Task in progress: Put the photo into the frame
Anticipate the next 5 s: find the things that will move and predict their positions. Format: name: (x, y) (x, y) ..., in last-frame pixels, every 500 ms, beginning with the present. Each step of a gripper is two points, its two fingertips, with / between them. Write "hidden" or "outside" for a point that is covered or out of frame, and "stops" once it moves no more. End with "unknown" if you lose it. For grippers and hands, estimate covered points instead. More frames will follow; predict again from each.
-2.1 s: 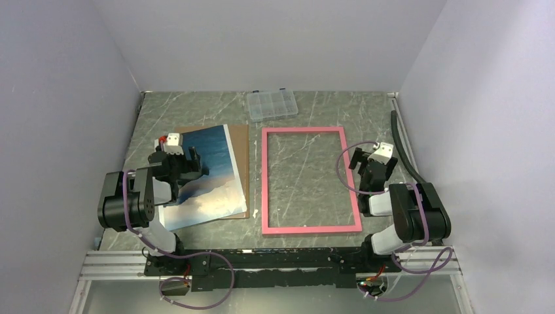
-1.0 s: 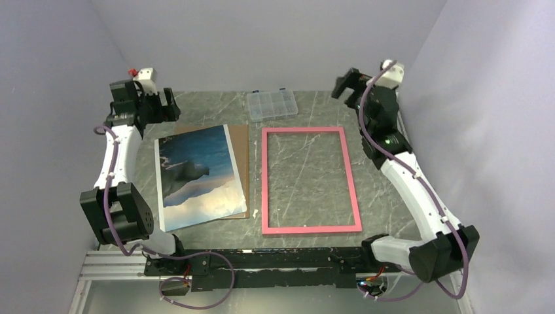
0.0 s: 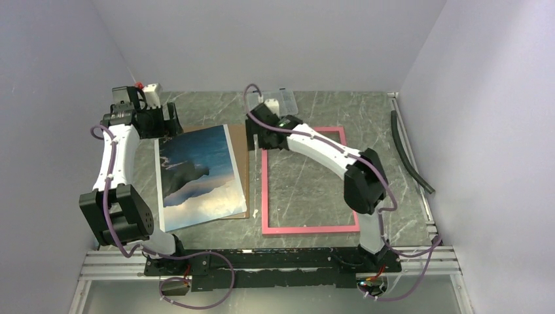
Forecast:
pink wooden picture frame: (308, 179) (308, 179) (308, 179) (291, 163) (267, 150) (257, 151) (268, 154) (276, 154) (289, 154) (304, 155) (303, 163)
robot's left gripper: (160, 134)/(182, 131) (158, 140)/(180, 136) (159, 144)/(181, 141) (170, 149)/(192, 148) (188, 140)/(209, 142) (207, 132)/(226, 137) (230, 127)/(249, 134) (248, 122)/(267, 129) (261, 121)/(279, 129) (253, 133)/(272, 142) (243, 157)/(261, 165)
robot's right gripper: (254, 145)/(279, 143) (258, 171)/(278, 169) (261, 172)/(268, 172) (250, 154)/(254, 155) (236, 117)/(240, 119) (228, 127)/(231, 130) (247, 117)/(254, 128) (263, 125)/(278, 138) (280, 138)/(301, 144) (306, 144)/(319, 145) (327, 172)/(335, 173)

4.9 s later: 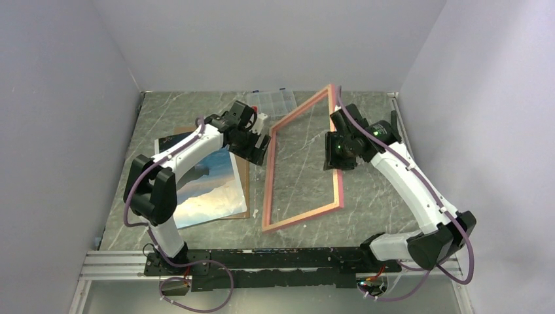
pink wooden picture frame: (304, 162) (299, 168) (298, 172) (296, 176) (297, 178) (305, 177) (311, 176) stops
robot's left gripper: (244, 156)/(262, 164) (240, 162)/(257, 172) (237, 161)/(253, 173) (229, 159)/(245, 170) (158, 149)/(181, 151) (132, 166)/(155, 164) (142, 171)/(164, 170) (136, 156)/(158, 156) (138, 165)/(159, 166) (143, 175)/(162, 175) (147, 170)/(165, 172)
robot's right gripper: (325, 168)/(334, 169) (334, 181)/(341, 181) (334, 181)/(344, 181) (327, 178)/(341, 178) (247, 168)/(264, 165) (250, 173)/(262, 171) (264, 170)/(280, 169) (228, 145)/(252, 138) (230, 157)/(253, 153) (231, 161)/(253, 159) (229, 161)/(250, 160)

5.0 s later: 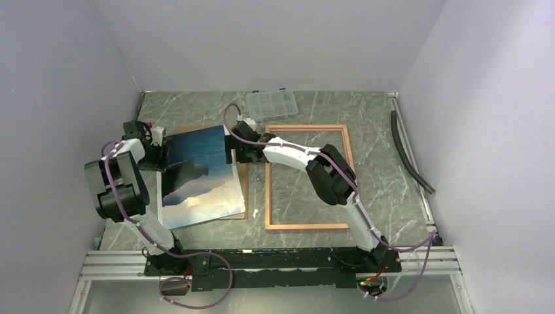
robot's left gripper: (147, 170)/(165, 172) (149, 168)/(166, 170) (155, 168)/(166, 170) (155, 169)/(165, 170) (147, 172)/(159, 172) (153, 168)/(163, 170) (157, 166)/(167, 168) (158, 165)/(168, 167) (152, 161)/(162, 162) stops
robot's right gripper: (229, 161)/(250, 160) (228, 164)/(248, 162) (223, 164)/(243, 161) (226, 164)/(246, 163) (232, 161)/(250, 163) (231, 163)/(249, 164) (226, 163)/(245, 163) (238, 138)/(257, 140) (232, 137)/(251, 138) (230, 137)/(248, 141) (224, 136)/(242, 140)

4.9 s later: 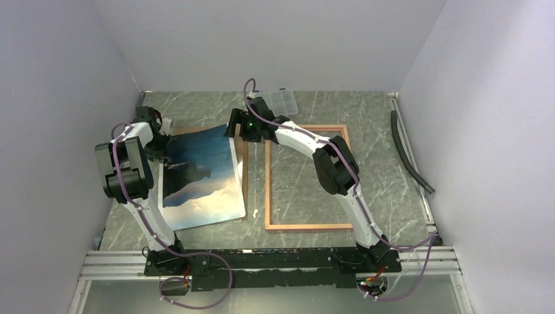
clear plastic sheet: (204, 173) (201, 173) (199, 173) (198, 172) (199, 170) (204, 165) (242, 147) (271, 138) (292, 149) (293, 169) (290, 177)
robot's left gripper: (155, 161)/(162, 162) (155, 161)/(162, 162) (155, 161)/(162, 162) (152, 161)/(161, 163) (151, 162)/(160, 163) (152, 162)/(161, 163) (155, 161)/(165, 162) (156, 141)/(177, 145) (191, 134)/(211, 140) (215, 150)/(233, 159) (237, 167)/(251, 175)
robot's right gripper: (225, 136)/(242, 140) (224, 140)/(236, 144) (217, 140)/(225, 145) (225, 142)/(227, 144) (227, 141)/(227, 141) (237, 126)/(237, 126) (273, 97)/(274, 97) (302, 92)/(302, 92) (326, 125)/(326, 125) (328, 142)/(328, 142) (330, 156)/(334, 159)

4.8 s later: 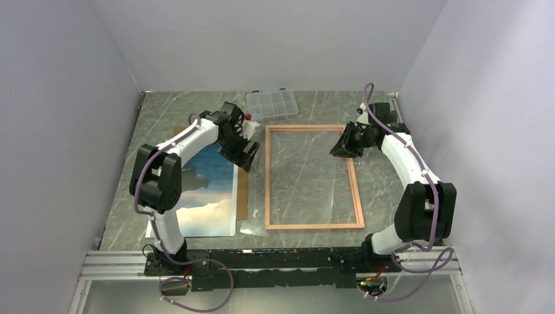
clear plastic sheet: (290, 176) (289, 180) (288, 182) (288, 182) (286, 179) (284, 176) (281, 176) (278, 178) (289, 169) (302, 163) (310, 158)
robot's left gripper: (233, 162)/(249, 171) (239, 171)/(253, 179) (240, 171)/(253, 179) (240, 171)/(253, 180) (239, 173)/(252, 181) (239, 175)/(252, 183) (241, 175)/(253, 183) (242, 177)/(254, 184) (242, 171)/(257, 179) (256, 167)/(269, 173) (259, 169)/(267, 173)
robot's right gripper: (331, 152)/(334, 154) (327, 163)/(338, 172) (329, 179)/(344, 191) (318, 192)/(330, 202) (317, 194)/(322, 198) (317, 179)/(317, 179) (312, 180)/(316, 184) (307, 181)/(309, 183) (326, 151)/(326, 151) (340, 146)/(340, 146) (339, 149)/(339, 149)

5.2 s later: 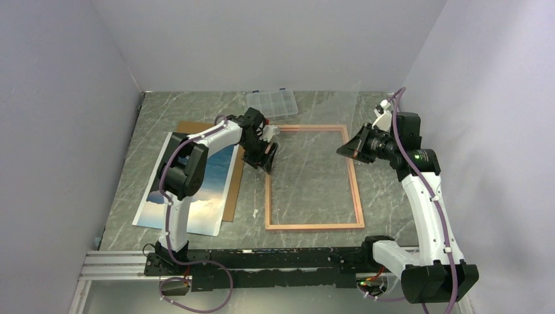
pink wooden picture frame: (311, 176) (311, 176) (306, 177) (298, 180) stops
clear plastic sheet: (310, 158) (310, 158) (304, 160) (294, 161) (281, 149) (283, 163) (289, 174) (291, 177) (293, 179) stops
robot's left gripper: (258, 168)/(270, 173) (260, 165)/(270, 168) (257, 166)/(263, 168) (243, 165)/(258, 169) (207, 132)/(227, 132) (208, 151)/(228, 150) (226, 162)/(244, 165) (227, 163)/(245, 167) (230, 165)/(247, 168) (231, 164)/(248, 168) (235, 165)/(246, 168)
robot's right gripper: (339, 150)/(339, 150) (339, 151)/(339, 151) (335, 155)/(335, 155) (319, 157)/(319, 157) (304, 144)/(304, 144) (308, 167)/(308, 167) (316, 171)/(316, 171) (321, 181)/(321, 181) stops

